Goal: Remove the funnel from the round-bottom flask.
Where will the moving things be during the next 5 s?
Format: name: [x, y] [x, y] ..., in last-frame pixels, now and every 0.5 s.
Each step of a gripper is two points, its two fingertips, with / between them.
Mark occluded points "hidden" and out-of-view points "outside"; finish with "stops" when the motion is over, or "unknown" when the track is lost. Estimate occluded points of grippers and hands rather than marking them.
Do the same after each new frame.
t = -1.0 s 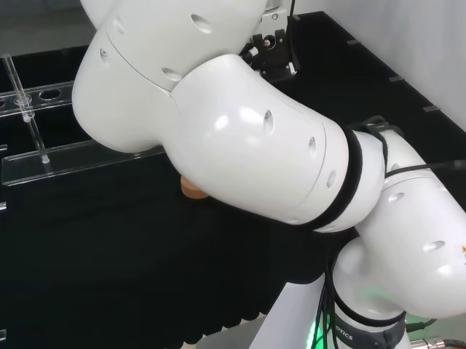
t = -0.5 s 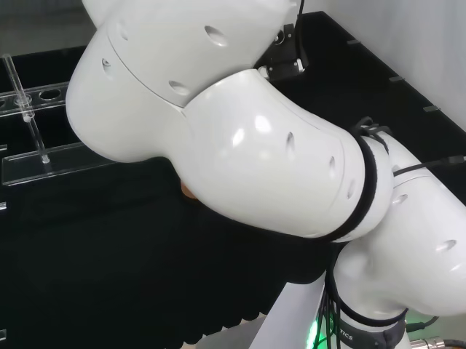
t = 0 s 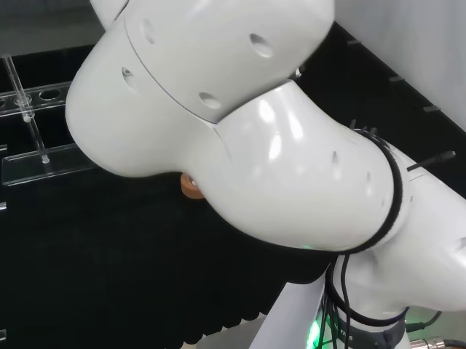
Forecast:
black robot gripper: [222, 102]/[251, 115] [214, 99]/[242, 115] [206, 98]/[233, 115] [198, 97]/[223, 116] [190, 96]/[214, 116] [183, 97]/[206, 117] [181, 99]/[204, 120] [181, 102]/[202, 120] [183, 104]/[200, 120] [184, 106]/[198, 119] [186, 108]/[197, 118]

